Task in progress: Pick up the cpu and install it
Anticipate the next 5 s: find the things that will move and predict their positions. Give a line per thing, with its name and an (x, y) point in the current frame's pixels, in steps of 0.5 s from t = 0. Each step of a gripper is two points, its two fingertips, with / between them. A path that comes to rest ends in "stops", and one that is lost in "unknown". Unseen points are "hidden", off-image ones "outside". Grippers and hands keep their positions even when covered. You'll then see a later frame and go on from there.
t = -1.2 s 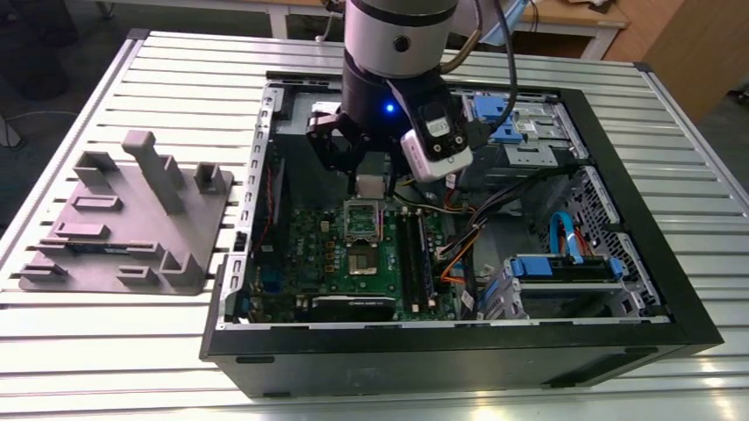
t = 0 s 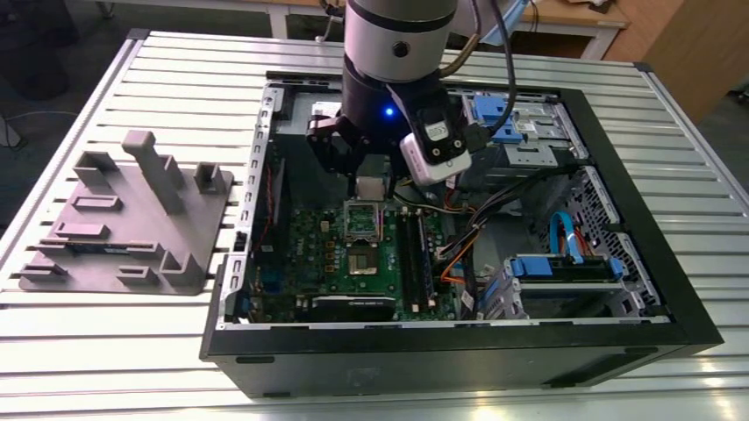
silver square CPU: (370, 189) (370, 191) (370, 192) (370, 194) (370, 196) (369, 197) (369, 199) (368, 200) stops
gripper: (389, 196)/(356, 195) (389, 198)/(356, 197) (389, 199)/(356, 198) (388, 201)/(356, 200) (388, 202)/(356, 201) (388, 204)/(356, 203) (387, 206)/(355, 205) (387, 208)/(355, 207) stops

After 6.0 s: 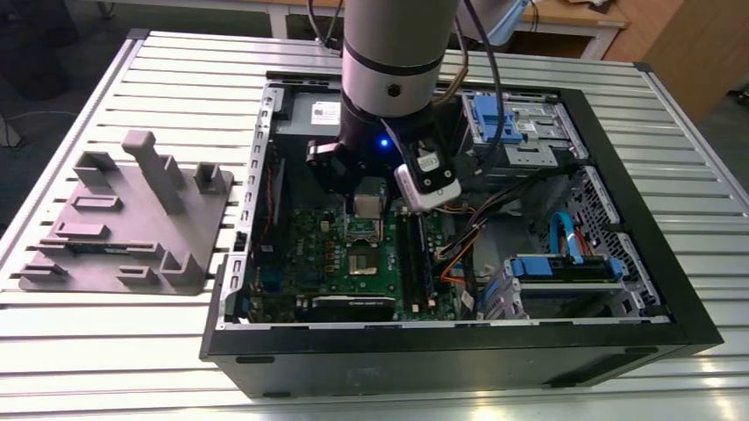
silver square CPU: (367, 207) (367, 208) (367, 210) (367, 211) (367, 212) (367, 213) (366, 215) (365, 217) stops
gripper: (386, 214)/(355, 213) (386, 215)/(355, 214) (386, 216)/(355, 215) (386, 217)/(355, 216) (386, 217)/(355, 216) (385, 219)/(354, 218) (385, 221)/(354, 220) (383, 224)/(353, 223) stops

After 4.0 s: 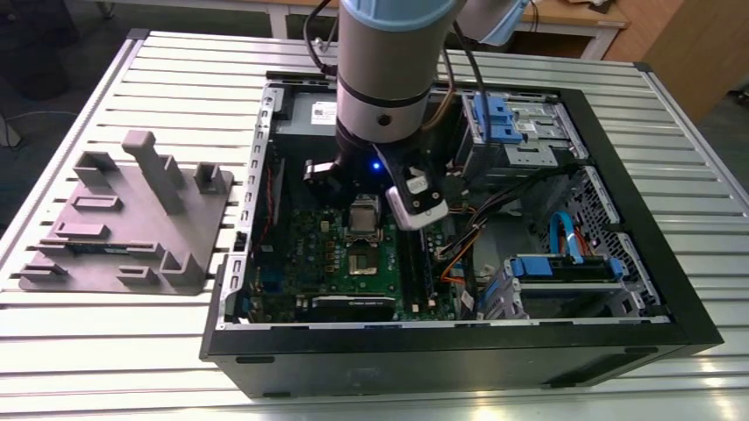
silver square CPU: (363, 220) (362, 221) (362, 222) (362, 223) (361, 225) (361, 226) (360, 229) (359, 232) stops
gripper: (381, 227)/(351, 226) (380, 228)/(351, 227) (380, 228)/(351, 228) (380, 229)/(351, 229) (380, 230)/(350, 229) (379, 232)/(350, 231) (379, 236)/(349, 235) (377, 239)/(348, 238) stops

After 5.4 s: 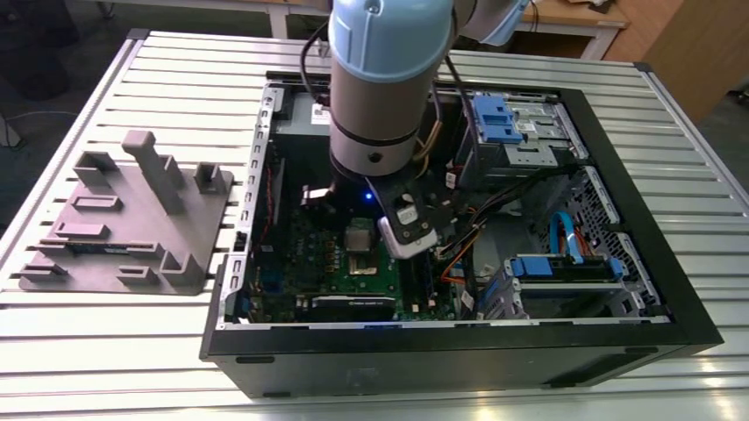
silver square CPU: (357, 240) (357, 244) (358, 249) (358, 254) (359, 255) stops
gripper: (376, 246)/(347, 246) (376, 253)/(347, 252) (376, 259)/(347, 258) (376, 262)/(347, 262) (380, 265)/(351, 264) stops

